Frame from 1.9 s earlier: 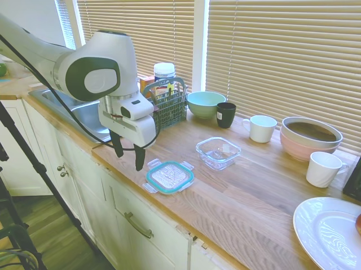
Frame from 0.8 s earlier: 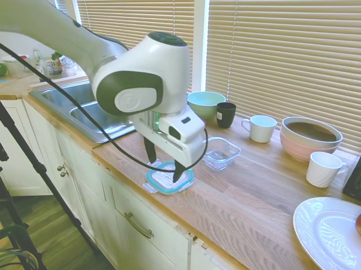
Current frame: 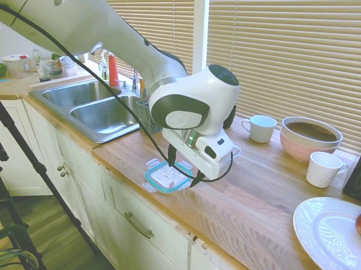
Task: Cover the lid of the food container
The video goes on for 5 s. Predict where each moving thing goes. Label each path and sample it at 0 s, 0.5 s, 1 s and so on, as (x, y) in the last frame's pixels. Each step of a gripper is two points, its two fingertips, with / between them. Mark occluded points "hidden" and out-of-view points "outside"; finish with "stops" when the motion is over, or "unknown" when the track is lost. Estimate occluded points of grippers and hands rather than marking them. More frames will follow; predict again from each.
clear lid with teal rim: (168, 176) (167, 176) (167, 175) (167, 175) (166, 175) (165, 174) (165, 175) (171, 172) (178, 172) (195, 172) (217, 161)
gripper: (192, 181)/(173, 164) (190, 184)/(172, 166) (189, 184)/(172, 165) (190, 185)/(173, 166) (188, 186)/(176, 172) (184, 185)/(179, 179) (183, 182)/(183, 182) (186, 166)/(186, 166) (186, 153)/(186, 153) (197, 152)/(196, 152) (222, 139)/(222, 139)

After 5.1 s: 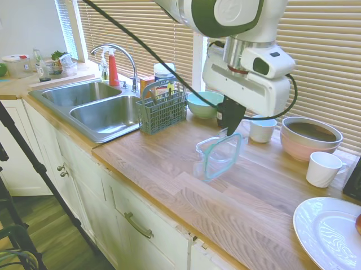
clear lid with teal rim: (222, 156) (233, 147) (233, 141) (227, 136) (234, 136) (232, 136) (229, 136) (232, 138) (240, 142) (235, 144) (232, 138)
gripper: (227, 134)/(227, 134) (240, 122)/(240, 122) (241, 115)/(241, 115) (234, 110)/(234, 110) (240, 108)/(240, 108) (243, 115)/(243, 115) (237, 110)/(237, 110) (240, 111)/(240, 111) (247, 115)/(247, 115) (243, 119)/(243, 119) (237, 111)/(237, 111)

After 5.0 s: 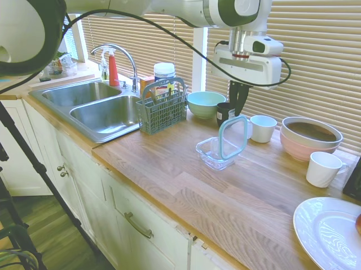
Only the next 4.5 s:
clear lid with teal rim: (232, 138) (228, 134) (224, 136) (221, 139) (221, 140) (223, 142) (222, 145) (222, 148) stops
gripper: (237, 111)/(237, 111) (228, 109)/(228, 109) (219, 115)/(219, 115) (212, 115)/(212, 115) (210, 122)/(210, 122) (210, 128)/(210, 128) (207, 131)/(207, 131) (208, 131)/(208, 131) (205, 132)/(205, 132) (207, 134)/(204, 133)

